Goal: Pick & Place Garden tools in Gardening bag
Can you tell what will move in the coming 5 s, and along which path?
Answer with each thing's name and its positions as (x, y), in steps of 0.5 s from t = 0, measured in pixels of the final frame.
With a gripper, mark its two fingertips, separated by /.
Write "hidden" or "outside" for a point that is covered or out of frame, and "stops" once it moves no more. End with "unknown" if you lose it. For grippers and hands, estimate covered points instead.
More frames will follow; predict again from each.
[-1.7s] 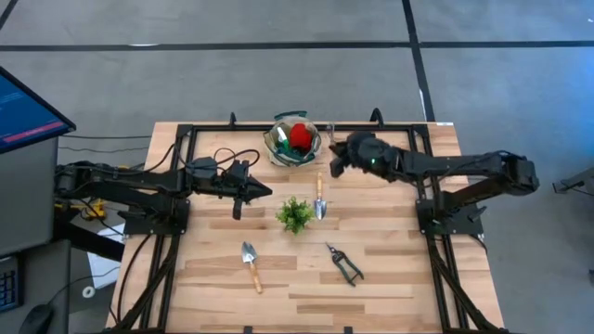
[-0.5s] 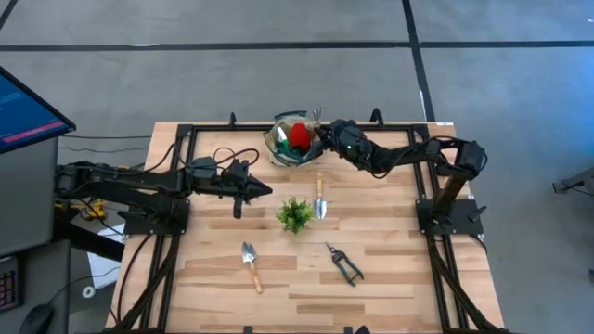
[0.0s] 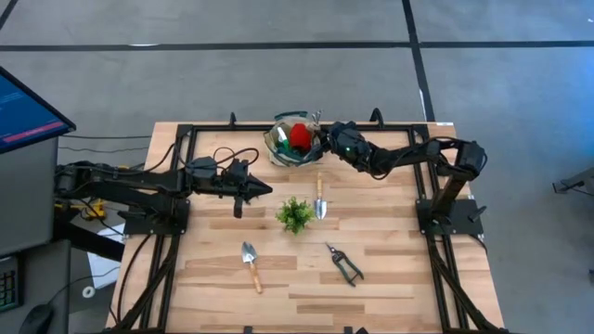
small hand rake: (314, 124) (312, 128) (311, 132) (312, 135) (314, 136) (314, 137) (314, 138) stops
robot's left gripper: (272, 190)/(272, 190) (272, 190)/(272, 190) (272, 190)/(272, 190) (272, 190)/(272, 190) (272, 190)/(272, 190) (272, 190)/(272, 190) (272, 190)/(272, 190) (272, 190)/(272, 190) (272, 190)/(272, 190) (273, 188)/(273, 188) (272, 176)/(272, 176)
robot's right gripper: (316, 130)/(318, 129) (311, 137)/(313, 136) (307, 141)/(315, 136) (305, 137)/(314, 129) (308, 135)/(315, 129) (310, 133)/(312, 130) (311, 140)/(313, 138) (313, 143)/(314, 141) (308, 143)/(314, 134) (303, 139)/(309, 127) (302, 135)/(308, 124)

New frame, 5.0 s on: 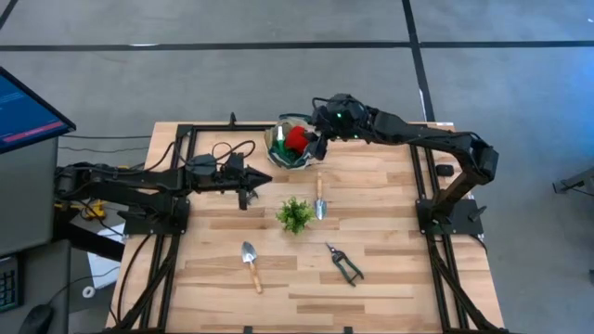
robot's left gripper: (272, 176)/(272, 176) (268, 159)/(268, 159) (269, 162)/(269, 162) stops
robot's right gripper: (302, 135)/(308, 124) (309, 161)/(310, 161) (320, 143)/(320, 143) (314, 118)/(314, 118) (312, 118)/(312, 118) (313, 125)/(313, 125) (310, 130)/(310, 130) (308, 139)/(308, 139) (306, 145)/(306, 145) stops

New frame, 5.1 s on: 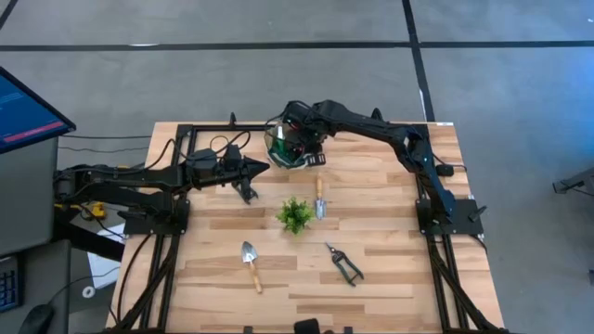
canvas gardening bag: (291, 143) (294, 143) (303, 144) (306, 145) (303, 145) (309, 149) (325, 156) (339, 162) (345, 165) stops
robot's right gripper: (309, 147)/(308, 141) (317, 148)/(317, 148) (324, 154)/(324, 153) (325, 154)/(325, 154) (322, 150)/(322, 150) (328, 159)/(328, 159) (351, 168)/(351, 168) (360, 178)/(360, 178) (364, 185)/(364, 185) (363, 186)/(363, 182) (355, 181)/(356, 171)

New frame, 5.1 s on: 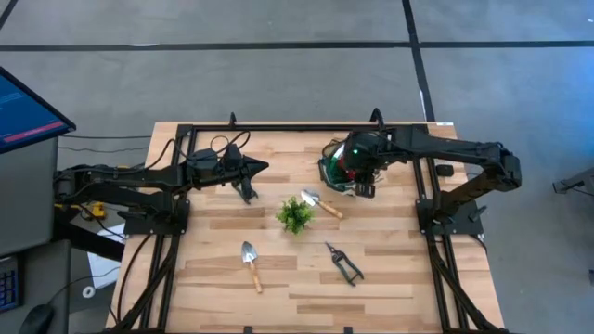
small hand rake: (374, 176) hidden hidden hidden hidden hidden hidden hidden hidden hidden (378, 161)
robot's right gripper: (352, 178)/(353, 169) (358, 196)/(358, 195) (351, 198)/(351, 198) (358, 187)/(358, 187) (367, 175)/(367, 175) (362, 188)/(362, 188) (337, 175)/(337, 175) (328, 168)/(331, 164) (328, 171)/(329, 169) (332, 177)/(333, 175) (335, 162)/(339, 159)

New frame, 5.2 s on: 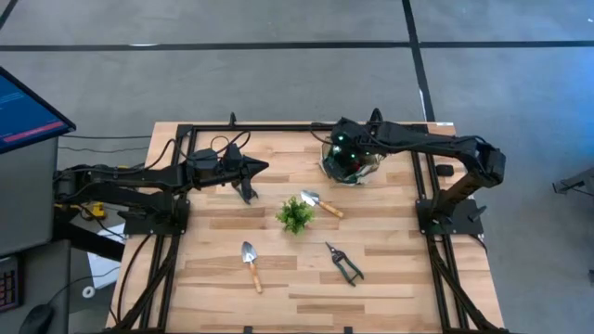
robot's right gripper: (334, 163)/(339, 159) (330, 171)/(334, 167) (337, 182)/(337, 182) (341, 187)/(341, 187) (341, 192)/(344, 183) (344, 176)/(345, 172) (345, 170)/(345, 169) (339, 159)/(340, 159) (345, 177)/(345, 177) (347, 200)/(347, 200) (339, 217)/(340, 217)

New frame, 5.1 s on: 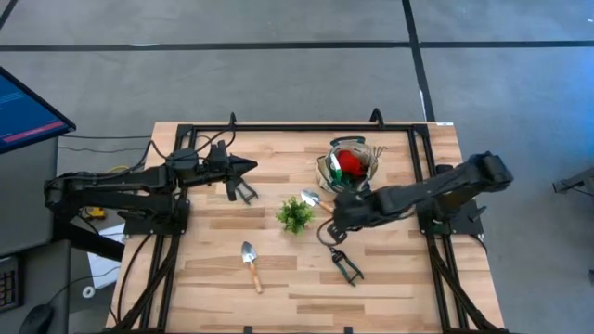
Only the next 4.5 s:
robot's left gripper: (257, 163)/(257, 163) (257, 163)/(257, 163) (257, 163)/(257, 163) (257, 163)/(257, 163) (258, 166)/(258, 166) (260, 178)/(260, 178) (260, 187)/(260, 187) stops
robot's right gripper: (339, 217)/(339, 217) (330, 215)/(330, 215) (332, 217)/(336, 209) (338, 220)/(342, 215) (330, 234)/(331, 234) (319, 236)/(319, 236) (332, 232)/(332, 232) (346, 227)/(346, 227) (346, 221)/(346, 221) (351, 222)/(351, 222)

